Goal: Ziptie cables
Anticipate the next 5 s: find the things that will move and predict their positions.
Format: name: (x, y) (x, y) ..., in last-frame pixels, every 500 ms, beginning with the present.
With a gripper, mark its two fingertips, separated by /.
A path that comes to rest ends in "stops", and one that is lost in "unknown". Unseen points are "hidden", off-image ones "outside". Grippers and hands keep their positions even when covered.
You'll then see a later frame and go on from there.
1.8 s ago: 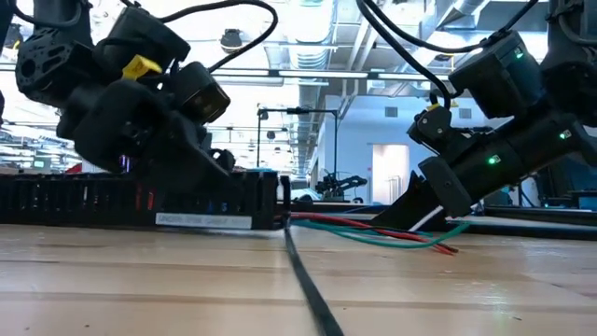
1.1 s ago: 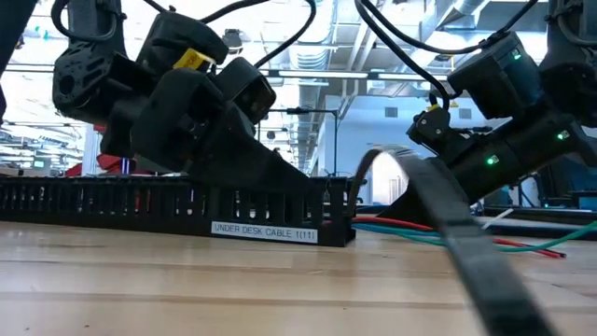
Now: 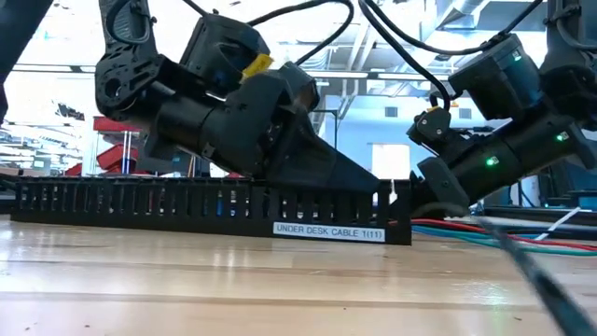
black slotted cable duct: (213, 207) (157, 203) (143, 202) (138, 202) stops
bundle of colored wires: (462, 231) (363, 225) (342, 224) (333, 223) stops
black zip tie: (499, 235) (366, 273) (338, 274) (327, 274) (327, 274) (327, 274) (335, 277) (342, 278) (348, 279) stops
left gripper: (384, 189)/(375, 189) (293, 198)/(291, 191) (267, 180)/(267, 174) (261, 175)/(262, 169) (269, 178)/(270, 172) (273, 180)/(274, 175) (272, 183)/(273, 177) (273, 187)/(273, 180) (276, 194)/(275, 185) (278, 202)/(278, 190) (280, 203)/(279, 192)

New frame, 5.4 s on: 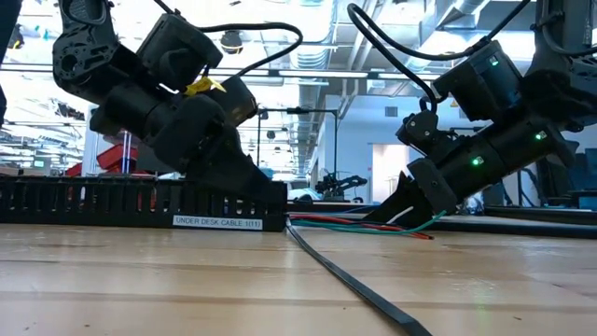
long black duct cover: (480, 227) (480, 227) (480, 227) (480, 227) (473, 223) (459, 188) (447, 163) (438, 161) (434, 169) (427, 194) (426, 194)
black zip tie: (347, 280) (358, 281) (358, 281) (358, 281) (358, 281) (358, 281) (358, 281) (358, 281) (358, 281) (360, 281) (369, 281)
right gripper: (381, 230)/(360, 222) (381, 230)/(360, 222) (381, 230)/(360, 222) (381, 230)/(360, 222) (364, 223)/(352, 217) (351, 181)/(345, 174) (343, 158)/(338, 150) (335, 161)/(330, 154) (328, 165)/(322, 158) (310, 178)/(304, 171) (308, 180)/(302, 172)

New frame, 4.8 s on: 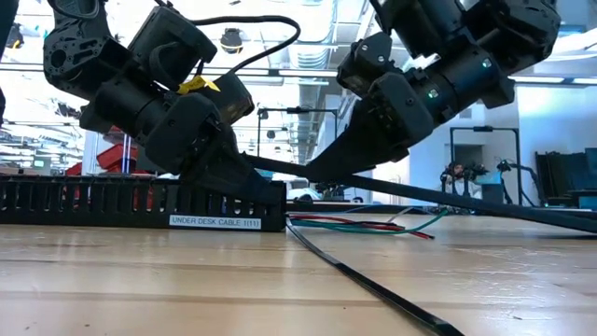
long black duct cover: (427, 195) (425, 193) (426, 194) (427, 194) (427, 195) (443, 195) (445, 190) (443, 198) (441, 199) (438, 203) (437, 185)
black zip tie: (366, 281) (373, 282) (376, 282) (378, 282) (381, 283) (365, 278) (380, 279) (385, 278) (390, 278) stops
right gripper: (311, 180)/(304, 172) (305, 180)/(298, 174) (317, 182)/(310, 175) (330, 183)/(322, 175) (342, 185)/(333, 176) (391, 190)/(355, 186) (364, 181)/(346, 172) (355, 190)/(339, 182) (352, 190)/(336, 182) (350, 192)/(335, 185) (337, 158)/(329, 152)

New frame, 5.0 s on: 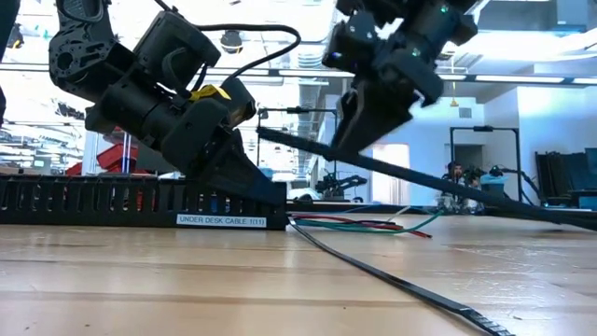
long black duct cover: (437, 185) (439, 199) (439, 201) (439, 203) (437, 204) (441, 204) (439, 192) (436, 193) (435, 197) (437, 201) (437, 208)
black zip tie: (392, 279) (394, 279) (396, 280) (400, 280) (414, 280) (416, 281) (417, 281) (417, 281) (418, 281) (423, 281) (430, 281)
right gripper: (337, 158)/(329, 152) (350, 190)/(335, 183) (347, 192)/(332, 184) (347, 193)/(333, 186) (345, 198)/(332, 190) (351, 197)/(338, 190) (346, 177)/(335, 170) (340, 180)/(329, 174) (339, 185)/(328, 179) (342, 192)/(331, 185) (340, 199)/(328, 191)

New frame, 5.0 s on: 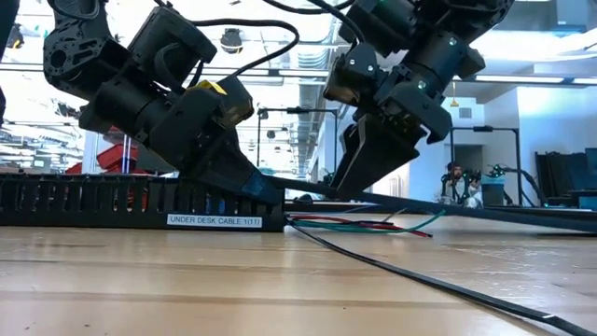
long black duct cover: (437, 208) (437, 209) (437, 188) (441, 194) (448, 225) (457, 245) (457, 245) (457, 245) (453, 237) stops
black zip tie: (430, 281) (438, 280) (441, 280) (440, 280) (440, 279) (448, 270) (450, 266) (450, 266) (447, 260) (447, 257) (447, 255)
right gripper: (340, 199)/(328, 191) (346, 200)/(331, 193) (346, 191)/(329, 184) (330, 187)/(315, 181) (322, 202)/(311, 194) (368, 214)/(375, 202) (368, 89)/(429, 94) (330, 117)/(374, 168) (345, 210)/(398, 222) (367, 214)/(393, 213) (370, 228)/(373, 221)

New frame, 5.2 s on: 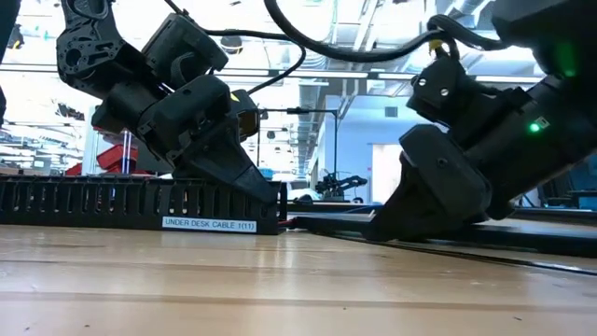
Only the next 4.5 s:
black slotted cable duct: (135, 203) (134, 204) (132, 205) (131, 205) (131, 205) (131, 205) (129, 205) (128, 206) (126, 207) (123, 208)
long black duct cover: (457, 234) (466, 226) (476, 218) (485, 210) (508, 216) (511, 195) (509, 198) stops
bundle of colored wires: (328, 222) (325, 222) (321, 223) (317, 223) stops
black zip tie: (448, 254) (446, 246) (445, 238) (443, 230) (457, 237) (457, 237) (457, 237) (458, 238) (460, 240) (462, 242)
left gripper: (274, 201)/(274, 193) (267, 184)/(270, 189) (259, 166)/(266, 184) (252, 149)/(261, 179) (213, 114)/(263, 136) (236, 155)/(249, 167) (251, 174)/(256, 180) (253, 185)/(259, 186) (246, 190)/(257, 189) (235, 193)/(254, 189)
right gripper: (367, 238)/(363, 228) (379, 235)/(374, 225) (391, 232)/(385, 222) (403, 230)/(396, 219) (447, 235)/(441, 224) (452, 213)/(448, 203) (454, 217)/(449, 207) (449, 219)/(444, 209) (442, 218)/(437, 209) (438, 217)/(432, 208)

